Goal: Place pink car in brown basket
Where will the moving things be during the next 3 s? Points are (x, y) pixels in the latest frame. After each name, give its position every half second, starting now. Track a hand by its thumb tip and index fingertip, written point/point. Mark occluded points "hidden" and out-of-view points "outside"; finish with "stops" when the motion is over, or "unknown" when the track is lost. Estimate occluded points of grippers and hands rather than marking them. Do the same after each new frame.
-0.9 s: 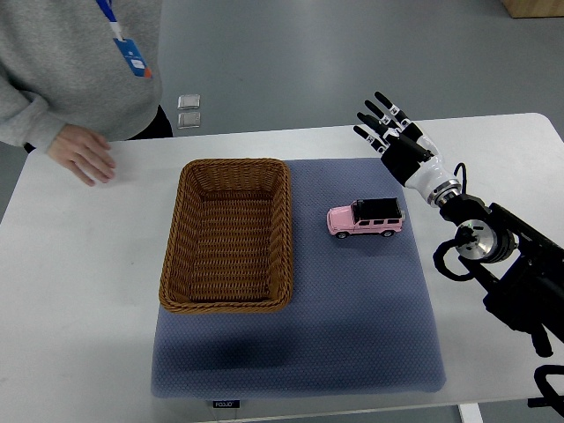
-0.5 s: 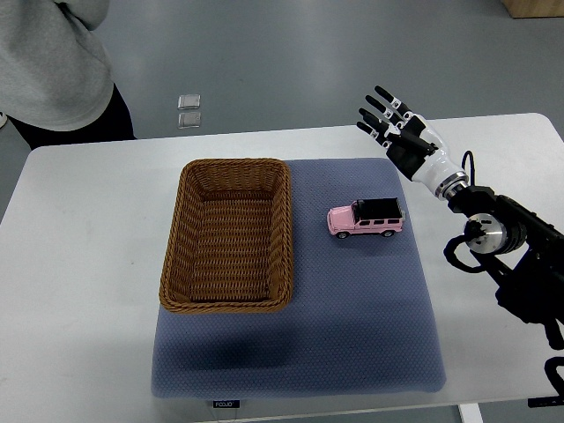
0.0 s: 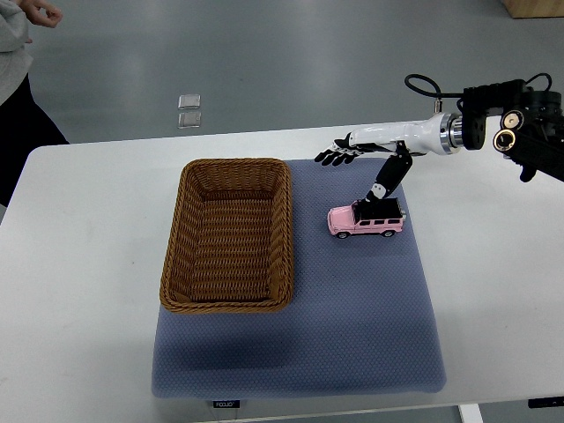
pink toy car: (366, 218) (365, 219) (364, 220) (351, 202) (330, 170) (293, 187) (251, 216)
right robot hand: (369, 198)/(316, 160) (373, 213)/(328, 179) (376, 227)/(340, 199) (367, 215)/(334, 187) (350, 184)/(316, 154) (314, 191)/(276, 155) (273, 207)/(230, 164)

